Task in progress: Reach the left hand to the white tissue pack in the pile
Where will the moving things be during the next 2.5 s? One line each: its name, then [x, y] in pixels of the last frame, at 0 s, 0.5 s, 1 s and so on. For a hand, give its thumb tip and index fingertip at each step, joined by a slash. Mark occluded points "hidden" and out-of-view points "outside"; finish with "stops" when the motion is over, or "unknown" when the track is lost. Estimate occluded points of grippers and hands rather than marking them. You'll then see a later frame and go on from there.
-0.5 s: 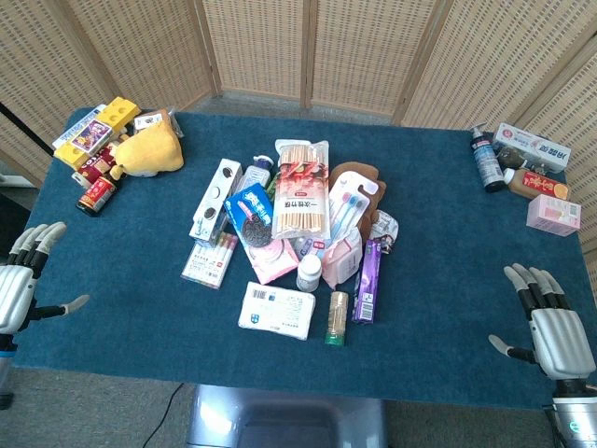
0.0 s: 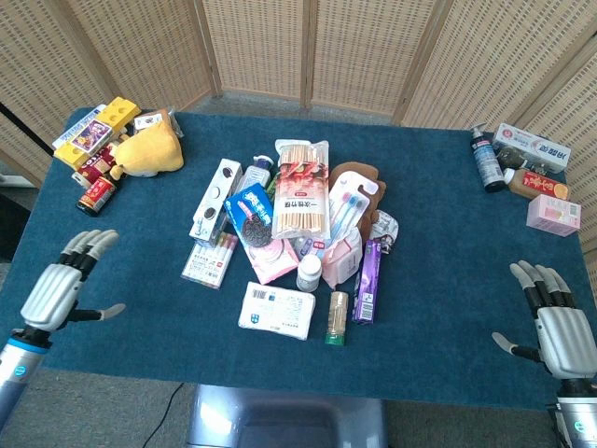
white tissue pack: [277, 311] [277, 311] [277, 311] [277, 310] [279, 299] [266, 265]
left robot hand: [124, 306]/[118, 234] [207, 333]/[236, 272] [248, 344]/[285, 289] [260, 337]/[290, 295] [265, 325]/[284, 282] [252, 297]/[269, 247]
right robot hand: [493, 334]/[511, 265] [496, 333]/[516, 264] [500, 332]/[521, 262] stops

